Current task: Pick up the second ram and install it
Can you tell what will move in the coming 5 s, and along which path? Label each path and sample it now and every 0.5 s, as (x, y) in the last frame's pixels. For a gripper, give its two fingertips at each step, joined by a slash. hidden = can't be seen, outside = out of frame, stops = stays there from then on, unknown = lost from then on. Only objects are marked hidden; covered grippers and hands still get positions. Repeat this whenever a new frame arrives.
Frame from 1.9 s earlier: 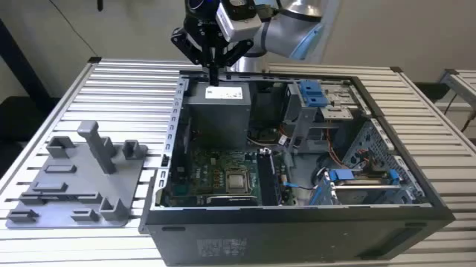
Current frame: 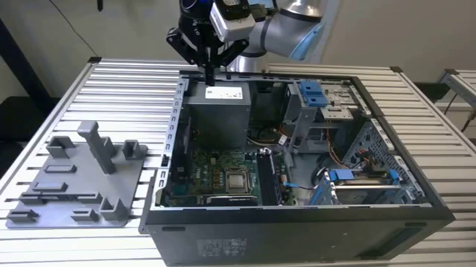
gripper: (210, 82)/(209, 82) (204, 82)/(204, 82) (199, 82)/(198, 82) (196, 82)/(195, 82) (191, 82)/(191, 82) (186, 82)/(186, 82) (181, 82)/(180, 82) (175, 82)/(174, 82) (170, 82)/(170, 82) (162, 83)/(162, 83) (154, 83)/(154, 83)

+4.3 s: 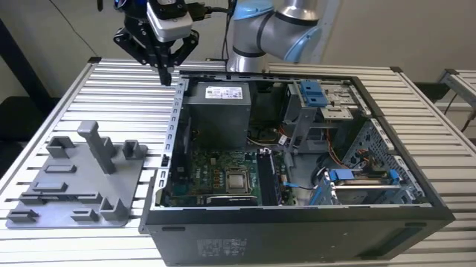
gripper: (166, 83)/(165, 82) (157, 83)/(157, 83) (149, 83)/(149, 83) (142, 83)/(141, 83) (134, 83)/(134, 83) (126, 83)/(126, 83) (119, 83)/(118, 83) (111, 83)/(111, 83) (104, 83)/(103, 83) (96, 83)/(96, 83) (89, 83)/(88, 84)

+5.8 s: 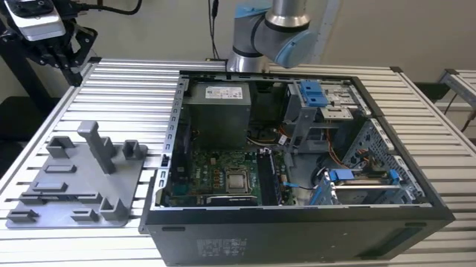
gripper: (74, 84)/(74, 84) (67, 84)/(66, 84) (59, 84)/(59, 84) (54, 84)/(54, 84) (49, 84)/(48, 84) (45, 84)/(44, 84) (44, 84)/(44, 84) (43, 87)/(42, 87) (40, 90)/(39, 90) (36, 95)/(36, 95) (32, 101)/(32, 101)

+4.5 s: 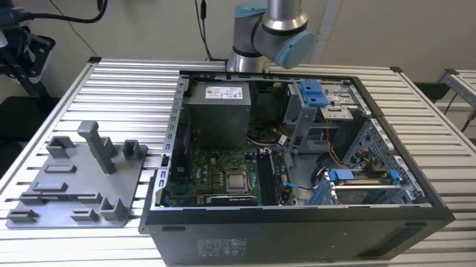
gripper: (36, 95)/(36, 95) (32, 101)/(32, 101) (27, 107)/(27, 107) (22, 113)/(22, 113) (18, 119)/(17, 119) (14, 123)/(13, 123) stops

